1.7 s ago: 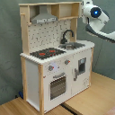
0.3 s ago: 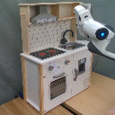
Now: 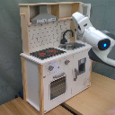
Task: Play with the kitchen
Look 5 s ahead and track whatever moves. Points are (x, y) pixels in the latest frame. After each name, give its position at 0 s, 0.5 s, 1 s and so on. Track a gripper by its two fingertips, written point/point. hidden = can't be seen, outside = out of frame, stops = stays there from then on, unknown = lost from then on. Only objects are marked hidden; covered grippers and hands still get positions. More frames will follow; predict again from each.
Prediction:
gripper: (73, 18)/(76, 28) (71, 27)/(75, 35) (67, 39)/(73, 44) (67, 51)/(74, 53) (70, 58)/(77, 59) (74, 64)/(80, 64) (77, 70)/(83, 69) (80, 72)/(86, 70) (82, 71)/(88, 70) (81, 68)/(87, 69) (80, 67)/(85, 69)

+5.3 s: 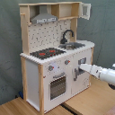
gripper: (78, 66)/(83, 69) (75, 66)/(80, 69) (71, 66)/(75, 70) (66, 66)/(70, 70) (61, 66)/(65, 71) (57, 65)/(61, 71) (53, 66)/(57, 72) (50, 66)/(54, 72) (50, 65)/(54, 71) (52, 68)/(52, 68) (51, 68)/(51, 68)

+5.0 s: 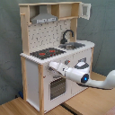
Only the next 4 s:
gripper: (51, 68)/(51, 68) (51, 68)/(51, 68) (51, 68)/(51, 68) (51, 68)/(51, 68) (51, 68)/(51, 68) (51, 68)/(51, 68) (48, 70)/(55, 66) (49, 70)/(56, 67) (54, 69)/(61, 66)

